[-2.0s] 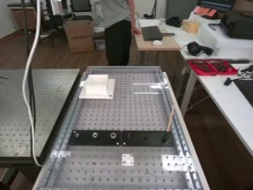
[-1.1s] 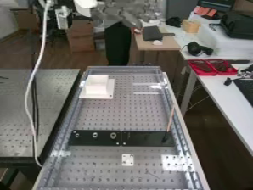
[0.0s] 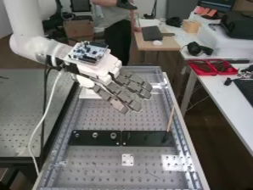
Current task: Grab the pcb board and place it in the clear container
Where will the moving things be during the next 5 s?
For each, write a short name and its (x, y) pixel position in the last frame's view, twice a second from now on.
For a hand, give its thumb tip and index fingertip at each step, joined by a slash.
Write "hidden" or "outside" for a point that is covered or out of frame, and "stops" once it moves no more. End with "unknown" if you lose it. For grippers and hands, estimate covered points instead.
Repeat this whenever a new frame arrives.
five-fingered robot hand: (125, 81)/(151, 89) (123, 100)/(143, 122) (123, 97)/(140, 123) (124, 102)/(136, 122) (126, 107)/(131, 122) (127, 113)/(128, 124) (128, 123)/(128, 134) (129, 127)/(128, 137) (129, 127)/(128, 138) (130, 129)/(129, 140) (130, 132)/(130, 142)
human hand, in black glove on the left: (132, 8)/(137, 8) (133, 13)/(137, 14) (134, 9)/(138, 11) (134, 12)/(138, 15) (135, 15)/(138, 18) (136, 18)/(138, 21) (137, 21)/(138, 24) (138, 23)/(138, 26) (138, 23)/(138, 26) stops

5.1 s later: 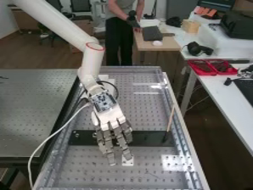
five-fingered robot hand: (130, 133)/(130, 142) (130, 135)/(130, 143) (129, 135)/(129, 141) (129, 135)/(130, 140) (129, 135)/(130, 140) (129, 135)/(130, 139) (129, 134)/(131, 139) (129, 134)/(130, 137) (130, 131)/(131, 135) (132, 120)/(133, 124) (136, 95)/(139, 98)
human hand, in black glove on the left: (138, 25)/(138, 28) (138, 26)/(139, 28) (138, 26)/(139, 28) (138, 26)/(139, 28) (139, 26)/(140, 28) (139, 26)/(140, 28) (139, 26)/(140, 28) (139, 25)/(140, 27) (139, 22)/(141, 24) (140, 16)/(142, 18) (139, 9)/(141, 11)

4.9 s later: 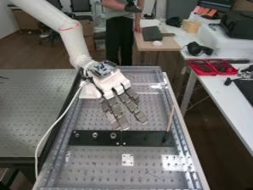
five-fingered robot hand: (135, 100)/(138, 103) (139, 77)/(143, 79) (144, 66)/(148, 67) (147, 70)/(152, 71) (150, 76)/(156, 76) (149, 78)/(156, 77) (147, 76)/(158, 75) (145, 64)/(160, 72) (134, 51)/(151, 62) (126, 44)/(146, 57) (124, 48)/(145, 61)
human hand, in black glove on the left: (140, 10)/(142, 11) (138, 6)/(140, 7) (139, 6)/(142, 7) (139, 8)/(142, 10) (140, 11)/(142, 12) (139, 11)/(142, 12) (139, 11)/(142, 11) (134, 6)/(138, 6) outside outside outside
human hand, bare on the right: (134, 30)/(139, 32) (134, 30)/(139, 32) (134, 30)/(139, 32) (134, 30)/(138, 32) (134, 30)/(138, 32) (134, 30)/(138, 32) (134, 30)/(139, 32) (142, 32)/(149, 32) (142, 34)/(149, 34) stops

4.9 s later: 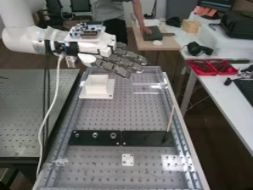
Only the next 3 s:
five-fingered robot hand: (125, 47)/(145, 60) (120, 49)/(142, 61) (115, 43)/(138, 56) (113, 42)/(136, 46) (110, 43)/(133, 44) (110, 42)/(133, 43) (109, 41)/(132, 41)
human hand, bare on the right: (143, 34)/(150, 34) (142, 34)/(150, 34) (134, 34)/(141, 33) (130, 34)/(138, 33) stops

